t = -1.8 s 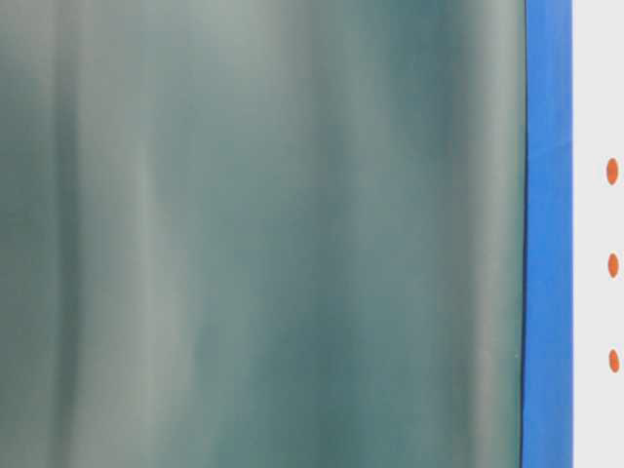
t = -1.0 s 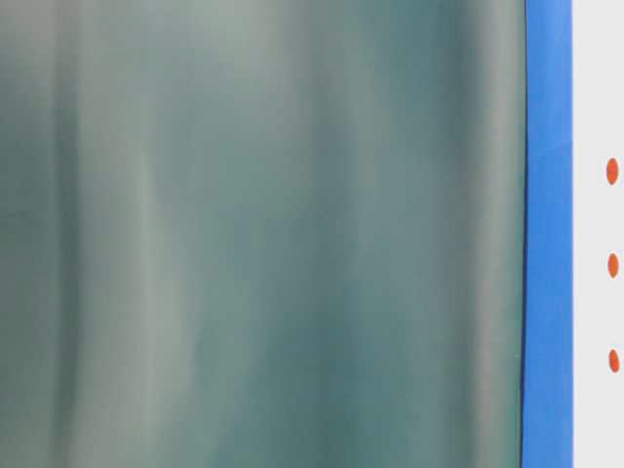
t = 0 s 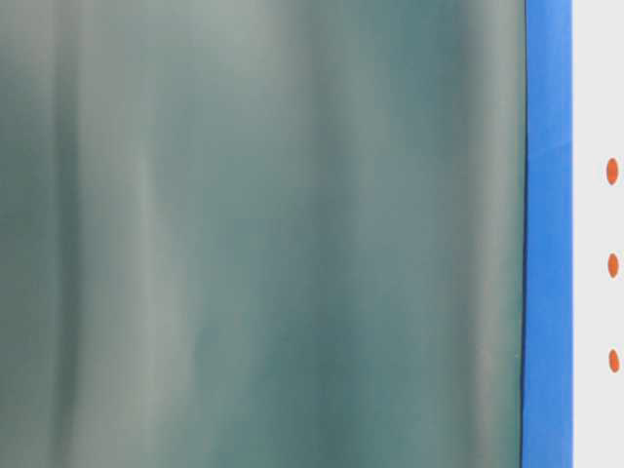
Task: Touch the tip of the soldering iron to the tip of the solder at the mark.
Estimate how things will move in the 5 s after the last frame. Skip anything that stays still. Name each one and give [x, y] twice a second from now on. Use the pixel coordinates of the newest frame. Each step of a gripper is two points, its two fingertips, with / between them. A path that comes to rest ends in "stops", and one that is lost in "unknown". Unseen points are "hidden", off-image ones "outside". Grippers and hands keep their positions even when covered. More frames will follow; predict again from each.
red-handled soldering iron: hidden hidden hidden hidden hidden [478, 74] [485, 78] [500, 81] [512, 105] [536, 156] [555, 187]
yellow solder wire: hidden hidden hidden hidden hidden [518, 447] [553, 446] [583, 442] [588, 440] stops
left gripper: outside outside outside outside outside outside [564, 454]/[566, 464] [573, 450]/[577, 461] [580, 448]/[584, 459] stops
right gripper: outside outside outside outside outside [498, 39]/[485, 51] [505, 43]/[491, 55] [520, 47]/[507, 59] [530, 74]/[517, 85] [555, 130]/[541, 141] [574, 163]/[560, 172]

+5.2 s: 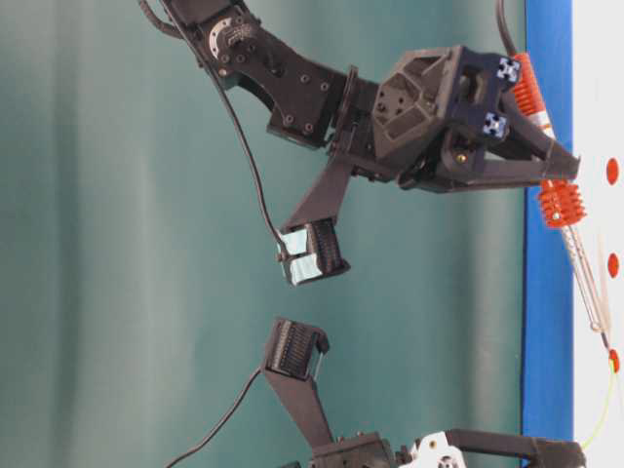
red-handled soldering iron: [558, 192] [564, 196] [565, 196] [565, 196] [565, 196] [565, 196] [565, 196] [565, 196] [565, 196] [532, 184] [502, 150]
yellow solder wire: [588, 440] [588, 440] [588, 440] [588, 440] [588, 440] [588, 440] [582, 442] [568, 448] [546, 458] [535, 463] [529, 459]
right gripper: [577, 169]/[564, 177] [585, 173]/[571, 181] [585, 173]/[571, 181] [585, 173]/[571, 181] [585, 173]/[571, 181] [585, 173]/[571, 181] [585, 173]/[571, 181] [585, 173]/[571, 181] [585, 173]/[571, 181] [552, 161]/[539, 169] [521, 127]/[507, 135]

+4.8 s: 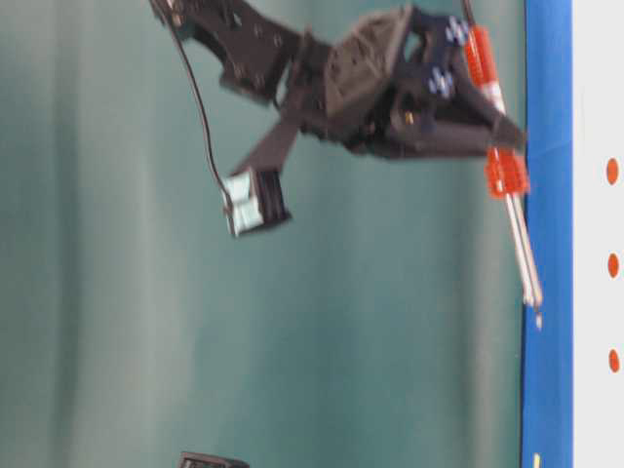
red-handled soldering iron: [505, 164] [498, 132] [498, 108] [506, 99] [510, 97] [517, 98] [544, 101] [563, 104] [567, 107] stops
yellow solder wire: [535, 463] [521, 455] [525, 422] [547, 378] [554, 375] stops
left gripper: outside outside outside [567, 356]/[571, 370] [579, 346]/[584, 361] stops
right gripper: [524, 141]/[510, 149] [517, 107]/[504, 116] [516, 82]/[503, 92] [524, 73]/[511, 83] [528, 69]/[515, 80] [536, 69]/[522, 80] [564, 70]/[550, 82] [583, 73]/[569, 86] [586, 76]/[573, 89] stops

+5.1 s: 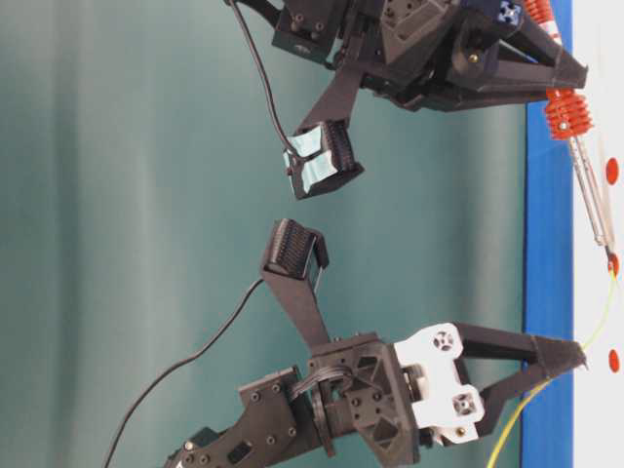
red-handled soldering iron: [565, 108] [565, 108] [565, 108] [565, 108] [565, 108] [558, 102] [514, 67] [500, 48] [497, 32] [501, 21] [509, 15]
yellow solder wire: [554, 374] [554, 374] [554, 374] [554, 374] [530, 413] [510, 446] [513, 448] [497, 404] [499, 347] [523, 312] [525, 307]
left gripper: [579, 346]/[584, 362] [579, 346]/[584, 362] [579, 346]/[584, 362] [579, 346]/[584, 362] [533, 408]/[538, 419] [494, 460]/[499, 466] outside outside [526, 316]/[529, 329] [578, 253]/[582, 267] [583, 244]/[589, 257]
right gripper: [586, 78]/[572, 90] [586, 78]/[572, 90] [586, 78]/[572, 90] [586, 78]/[572, 90] [586, 78]/[572, 90] [578, 72]/[565, 83] [534, 36]/[520, 48] [520, 16]/[506, 27] [517, 4]/[503, 12] [518, 0]/[504, 3] outside

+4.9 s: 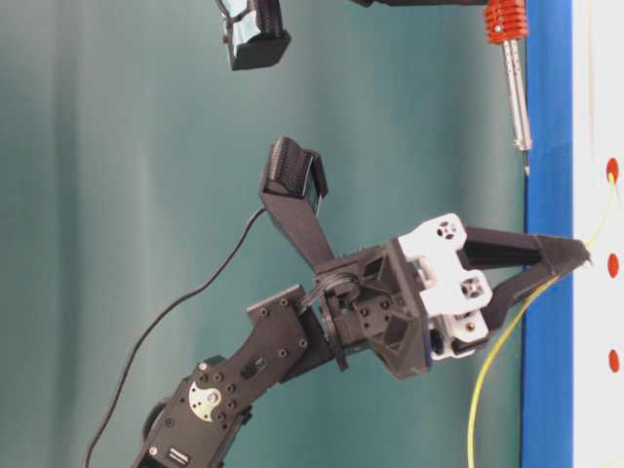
red-handled soldering iron: [505, 17] [529, 11] [555, 14] [575, 16] [576, 17] [576, 17] [576, 17] [576, 17] [576, 17] [576, 17] [560, 18]
yellow solder wire: [525, 307] [525, 307] [525, 307] [525, 307] [526, 308] [526, 308] [526, 308] [526, 308] [522, 314] [487, 348] [472, 372]
left gripper: [583, 244]/[589, 257] [583, 244]/[589, 257] [583, 244]/[589, 258] [583, 245]/[589, 258] [583, 245]/[589, 258] [584, 245]/[590, 258] [584, 245]/[590, 258] [584, 245]/[590, 258] [579, 253]/[584, 267] [515, 312]/[521, 325] [482, 353]/[488, 365]

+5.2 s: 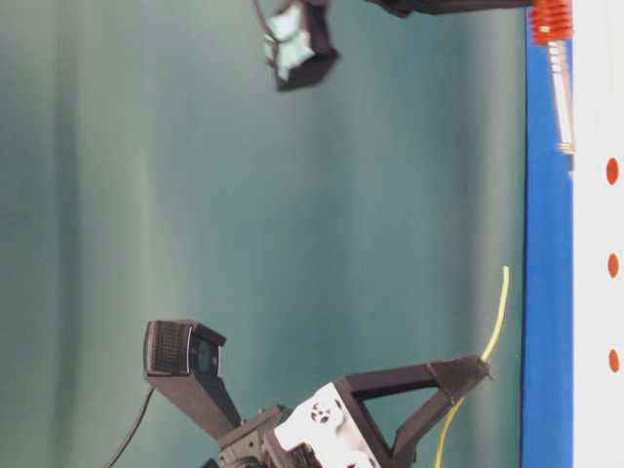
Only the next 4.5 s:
red-handled soldering iron: [551, 19] [466, 5] [470, 5] [466, 5] hidden hidden hidden hidden hidden hidden
yellow solder wire: [474, 375] [479, 391] [476, 392] [501, 414] hidden hidden hidden hidden hidden hidden
left gripper: [482, 358]/[488, 371] [483, 380]/[489, 393] [478, 383]/[485, 397] [490, 428]/[500, 447] outside outside outside outside outside outside

